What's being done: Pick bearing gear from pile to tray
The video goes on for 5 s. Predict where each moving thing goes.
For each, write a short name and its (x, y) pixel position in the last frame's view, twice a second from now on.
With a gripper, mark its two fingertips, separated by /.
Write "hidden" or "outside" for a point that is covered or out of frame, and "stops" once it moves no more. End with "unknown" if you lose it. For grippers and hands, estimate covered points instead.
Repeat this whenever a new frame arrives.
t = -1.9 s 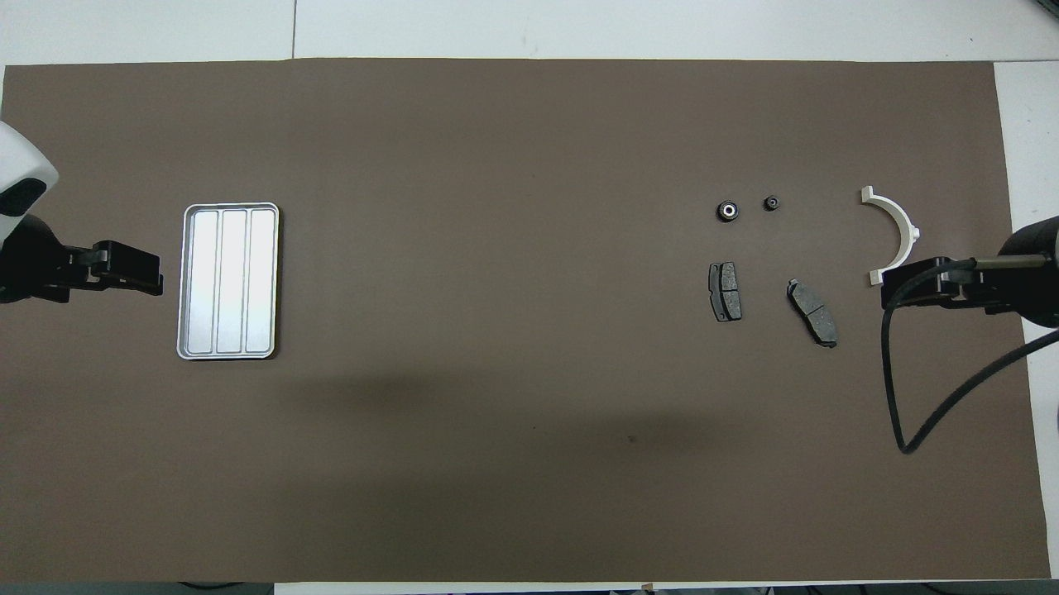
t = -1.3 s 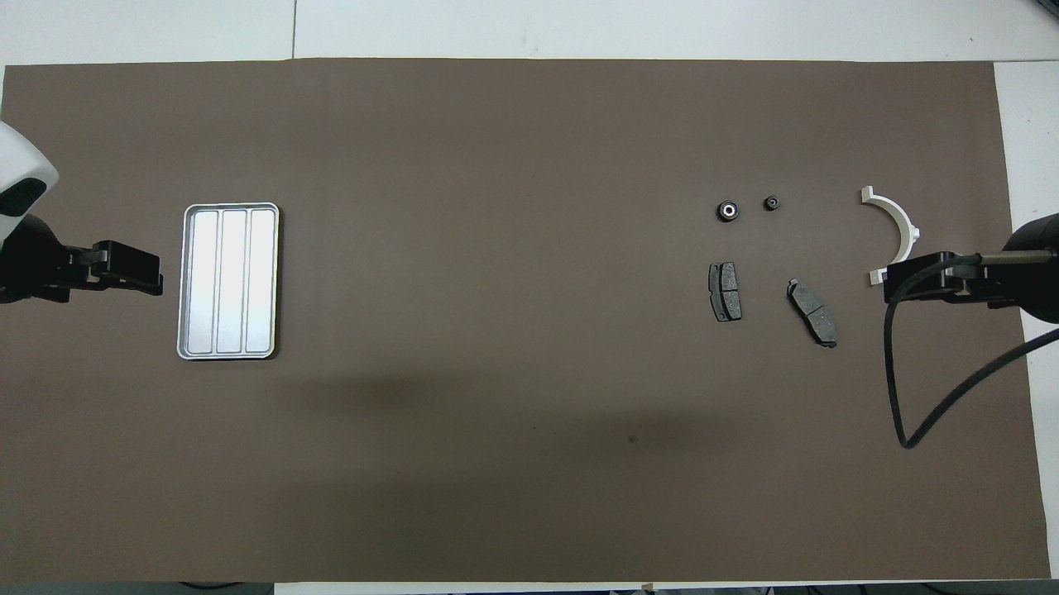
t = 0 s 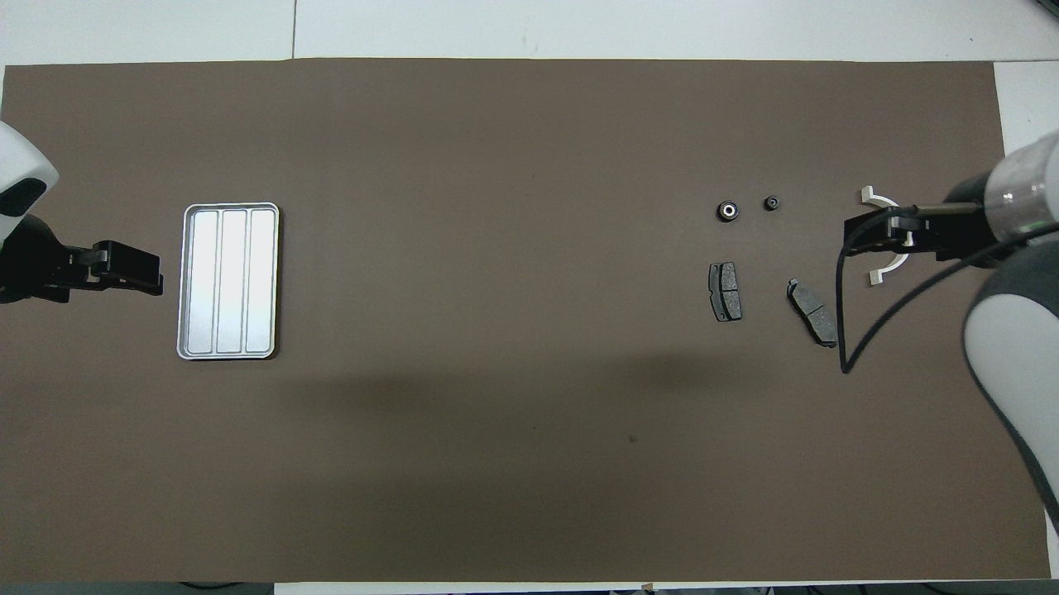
robot's left gripper: (151, 283)/(62, 290) (151, 283)/(62, 290) (151, 282)/(62, 290) (149, 282)/(60, 290) (147, 277)/(58, 286) (145, 268)/(55, 279) (143, 262)/(54, 272) (144, 256)/(54, 267) (143, 251)/(54, 262) stops
robot's right gripper: (927, 245)/(842, 241) (798, 215)/(735, 210) (772, 210)/(714, 206) (763, 210)/(707, 204) (756, 212)/(704, 203) (756, 218)/(705, 208) (751, 222)/(710, 214) (739, 221)/(720, 217) (744, 221)/(724, 217) (713, 217)/(689, 211) (513, 279)/(495, 262)

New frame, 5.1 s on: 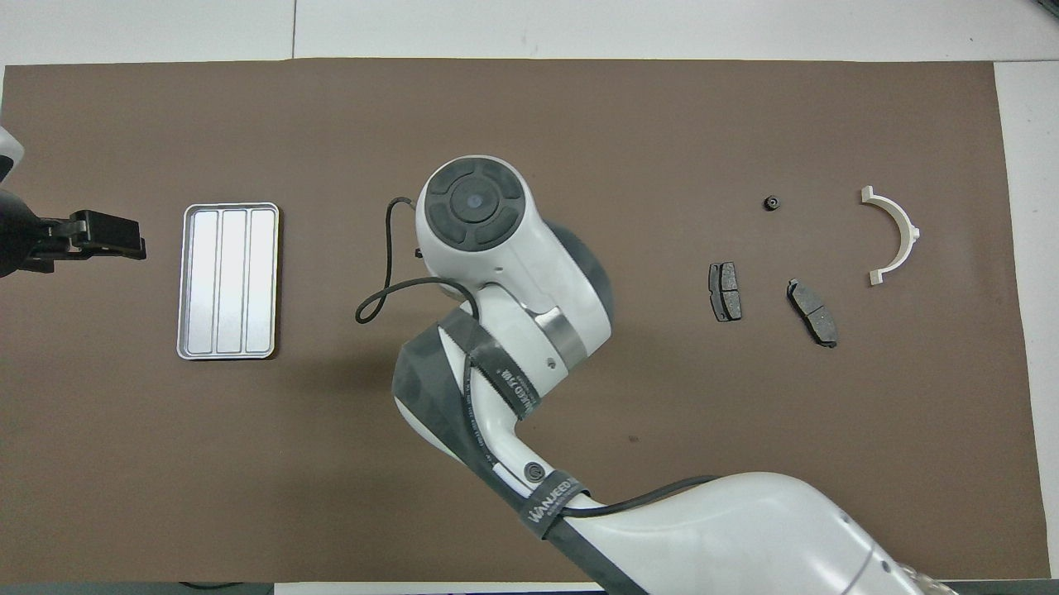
robot's left gripper: (134, 246)/(46, 260) (136, 253)/(51, 267) (151, 258)/(68, 271) (221, 255)/(142, 270) (426, 252)/(361, 267) (469, 257)/(411, 273) (471, 270)/(416, 288) (481, 280)/(427, 297) (490, 291)/(437, 309) (486, 297)/(432, 314) (468, 300)/(449, 306)
robot's right gripper: (499, 285)/(482, 268) (449, 308)/(436, 292) (454, 306)/(442, 291) (515, 287)/(479, 243) (614, 226)/(563, 185) (614, 226)/(563, 185) (675, 206)/(615, 173) (838, 195)/(779, 180) (814, 194)/(754, 180) (815, 194)/(755, 180) (817, 168)/(757, 153)

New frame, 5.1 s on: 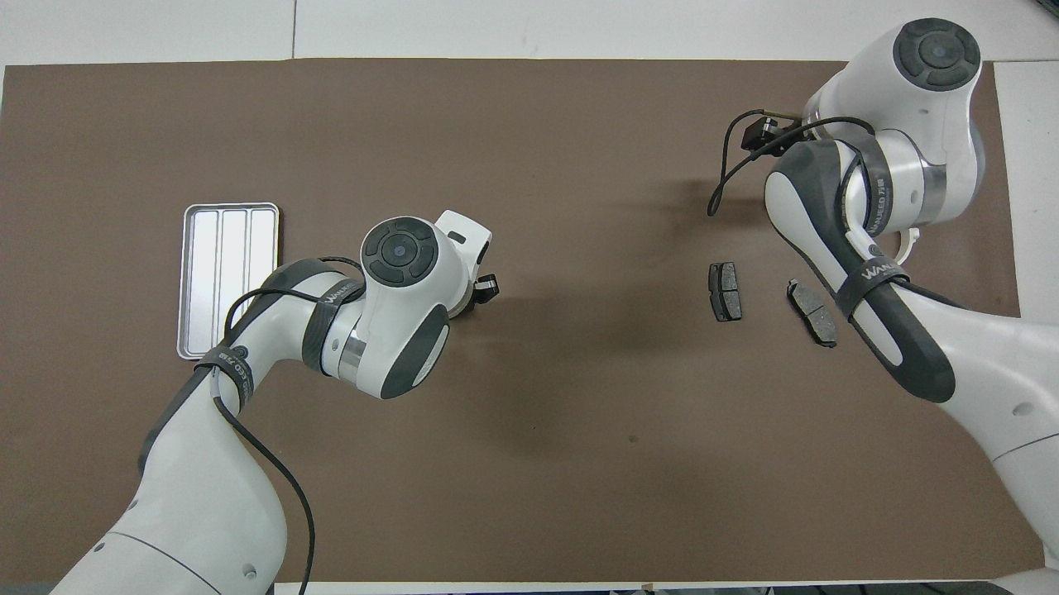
larger black bearing gear: hidden hidden (147, 228) (149, 262) (187, 297) (225, 305) (231, 308) stops
robot's left gripper: (467, 300)/(450, 306) (439, 268)/(421, 273) (227, 217)/(206, 220) (156, 279)/(137, 279) (191, 310)/(173, 310) (236, 312)/(219, 312) (238, 315)/(221, 316) (238, 319)/(221, 320) (242, 322)/(223, 323) (241, 309)/(182, 311) (241, 244)/(173, 251)
robot's right gripper: (816, 168)/(757, 153) (821, 179)/(762, 164) (802, 194)/(745, 180) (798, 196)/(743, 184) (798, 200)/(748, 189) (789, 200)/(753, 192) (777, 197)/(763, 194) (778, 198)/(765, 195) (783, 185)/(766, 183) (642, 217)/(626, 210) (533, 256)/(519, 247)

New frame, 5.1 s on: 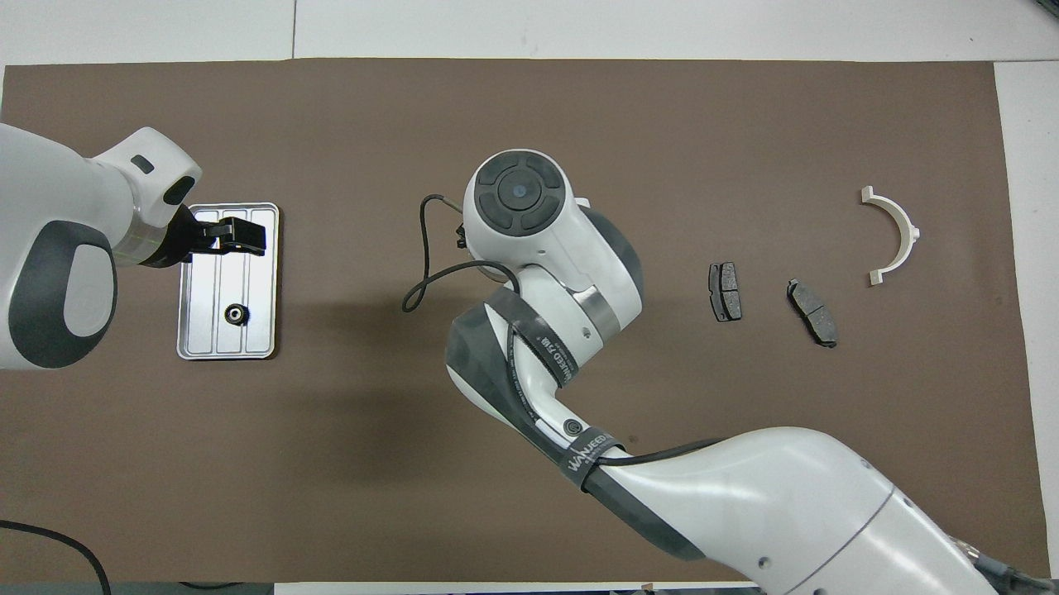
robot's left gripper: (255, 244)/(187, 251) (255, 244)/(187, 252) (283, 244)/(214, 254) (337, 242)/(270, 259) (460, 262)/(399, 278) (505, 276)/(447, 292) stops
robot's right gripper: (519, 267)/(506, 258) (502, 283)/(491, 274) (509, 286)/(491, 271) (570, 252)/(523, 211) (672, 196)/(614, 166) (741, 181)/(677, 163) (784, 170)/(717, 162) (872, 177)/(799, 182) (949, 229)/(862, 236) (990, 284)/(894, 291) (976, 303)/(883, 309)

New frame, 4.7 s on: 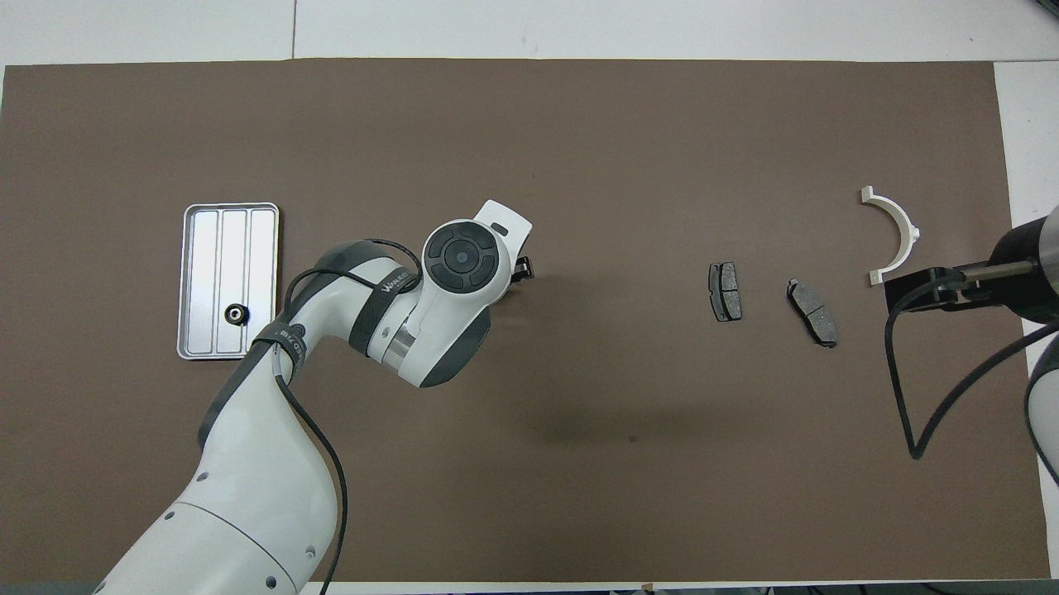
robot's left gripper: (509, 274)/(454, 287) (506, 277)/(458, 289) (495, 278)/(482, 282) (405, 243)/(390, 246) (194, 223)/(176, 225) (215, 239)/(199, 240) (228, 243)/(213, 244) (229, 250)/(214, 252) (233, 254)/(218, 255) (244, 255)/(208, 259) (181, 194)/(108, 207)

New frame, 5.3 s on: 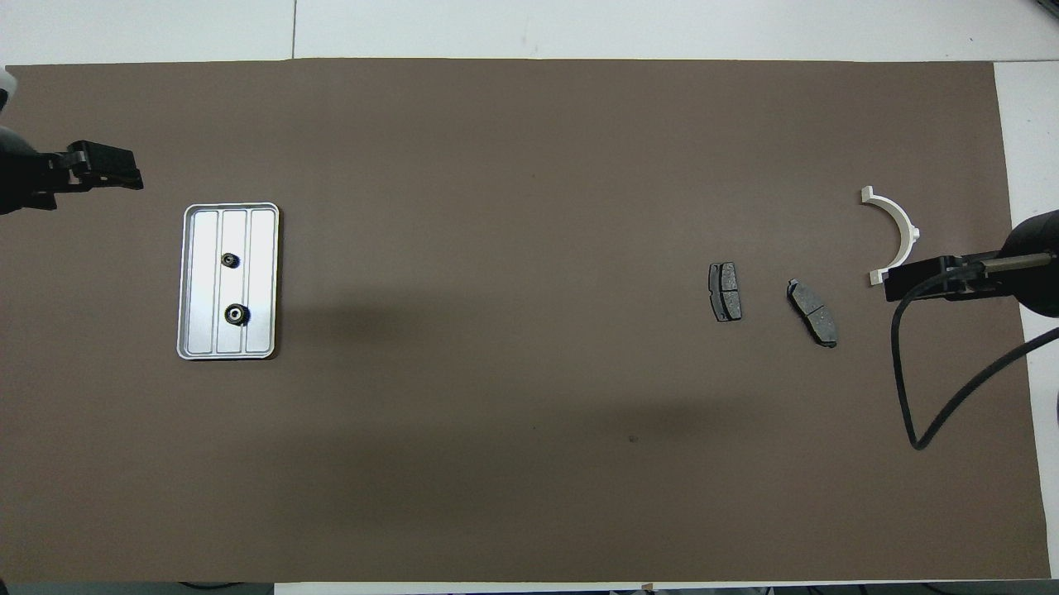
robot's left gripper: (123, 178)/(39, 198) (51, 267)/outside (71, 277)/outside (70, 277)/outside (95, 305)/outside (108, 312)/(12, 327) (111, 302)/(16, 317) (118, 276)/(26, 290) (117, 269)/(25, 283) stops

